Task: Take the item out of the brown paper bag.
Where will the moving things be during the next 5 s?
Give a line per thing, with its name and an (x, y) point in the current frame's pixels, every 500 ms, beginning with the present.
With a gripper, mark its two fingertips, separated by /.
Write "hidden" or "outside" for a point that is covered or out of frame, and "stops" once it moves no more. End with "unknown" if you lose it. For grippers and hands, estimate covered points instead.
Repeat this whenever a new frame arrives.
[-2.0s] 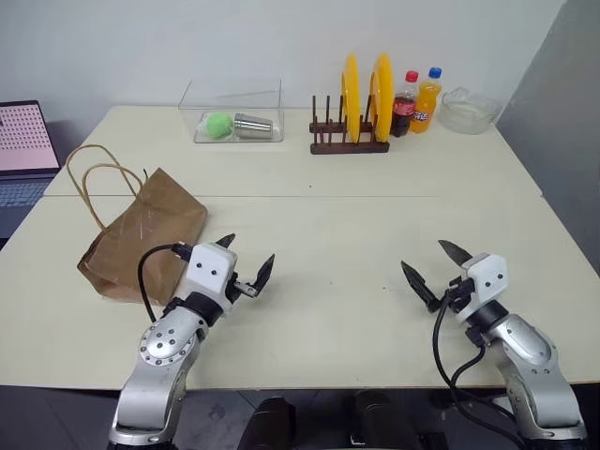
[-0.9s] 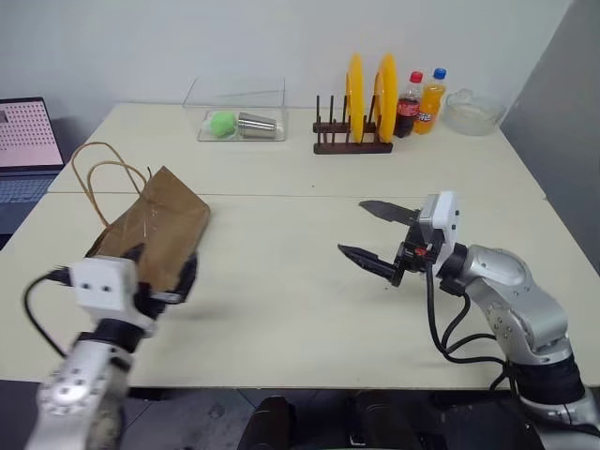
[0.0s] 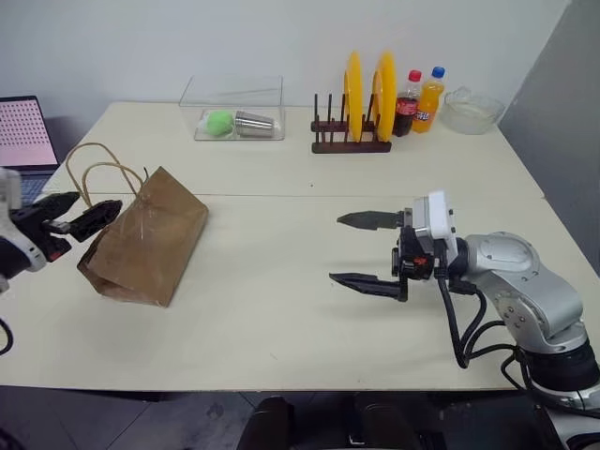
brown paper bag: (142, 236) (142, 236) (177, 222) (221, 203) (262, 191) (304, 191) (319, 191) (315, 192) (311, 192) (307, 191) (307, 190)
left gripper: (80, 194)/(122, 202) (88, 172)/(118, 179) (147, 144)/(163, 149) (215, 114)/(224, 119) (287, 101)/(291, 106) (334, 102)/(337, 107) (351, 101)/(353, 106) (345, 101)/(348, 106) (339, 101)/(342, 106) (327, 97)/(330, 102) (324, 94)/(326, 99)
right gripper: (337, 220)/(328, 275) (337, 224)/(330, 280) (351, 225)/(339, 277) (368, 227)/(350, 273) (389, 231)/(363, 271) (410, 235)/(376, 267) (416, 235)/(378, 265) (412, 233)/(374, 263) (408, 231)/(369, 261) (402, 228)/(365, 260) (400, 229)/(364, 260)

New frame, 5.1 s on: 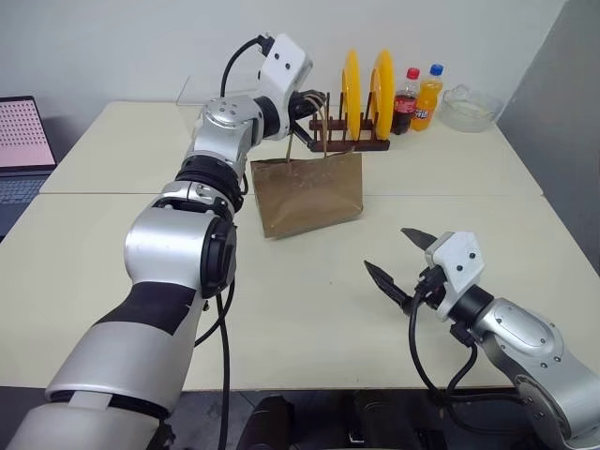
brown paper bag: (307, 189) (307, 182) (301, 194) (301, 194) (301, 194) (301, 194) (301, 197) (304, 219) (322, 255) stops
left gripper: (323, 94)/(326, 98) (328, 86)/(331, 91) (311, 95)/(323, 117) (277, 131)/(293, 160) (263, 168)/(285, 193) (246, 208)/(277, 228) (237, 244)/(274, 262) (257, 269)/(287, 300) (271, 284)/(282, 330) (324, 265)/(312, 320) (353, 285)/(332, 328)
right gripper: (400, 229)/(364, 260) (400, 229)/(363, 260) (397, 228)/(361, 260) (378, 232)/(346, 269) (360, 204)/(340, 241) (343, 174)/(334, 208) (331, 154)/(331, 185) (338, 176)/(336, 201) (350, 216)/(343, 236) (373, 269)/(366, 311) (384, 287)/(369, 334)

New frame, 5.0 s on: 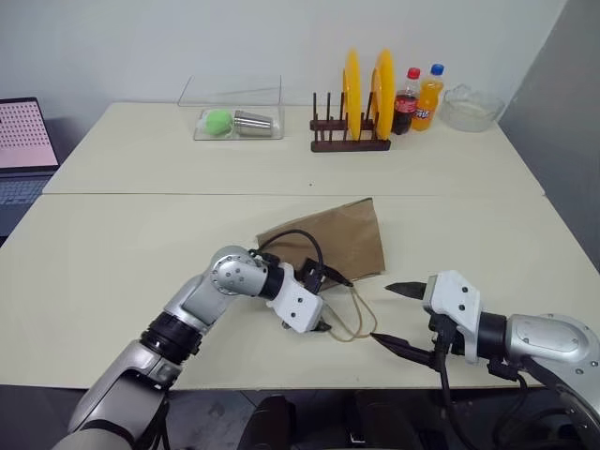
brown paper bag: (322, 255) (321, 249) (321, 241) (320, 233) (317, 225) (317, 217) (314, 222) (313, 223) (312, 224) (309, 222) (305, 211)
white bottle with blue label: hidden hidden hidden hidden (322, 229) (321, 226) (319, 227) (319, 227) (318, 229) (315, 229) (312, 218)
left gripper: (353, 285)/(332, 328) (359, 272)/(344, 303) (358, 255)/(351, 271) (356, 230)/(355, 235) (349, 175)/(349, 180) (343, 137)/(343, 142) (348, 155)/(347, 159) (345, 154)/(344, 159) (342, 152)/(341, 157) (337, 151)/(336, 156) (323, 149)/(322, 154)
right gripper: (384, 287)/(369, 334) (372, 280)/(359, 325) (353, 270)/(344, 313) (337, 269)/(331, 304) (330, 304)/(329, 307) (330, 310)/(331, 321) (348, 258)/(343, 285) (336, 226)/(332, 252) (319, 221)/(319, 245) (314, 219)/(318, 243) (312, 205)/(317, 233)

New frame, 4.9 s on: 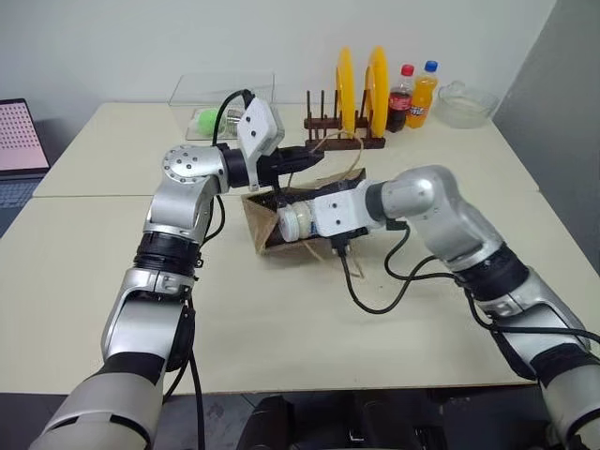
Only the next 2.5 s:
brown paper bag: (305, 212) (304, 210) (304, 208) (304, 207) (301, 205) (296, 201)
white bottle with blue label: (309, 218) (352, 215) (403, 211) (424, 210) stops
left gripper: (324, 152)/(324, 157) (324, 147)/(324, 152) (326, 144)/(325, 149) (323, 142)/(322, 147) (308, 134)/(312, 147) (289, 125)/(299, 148)
right gripper: (307, 205)/(312, 233) (353, 202)/(355, 230) (405, 198)/(404, 225) (435, 184)/(431, 222) (422, 184)/(407, 224) (379, 212)/(348, 250)

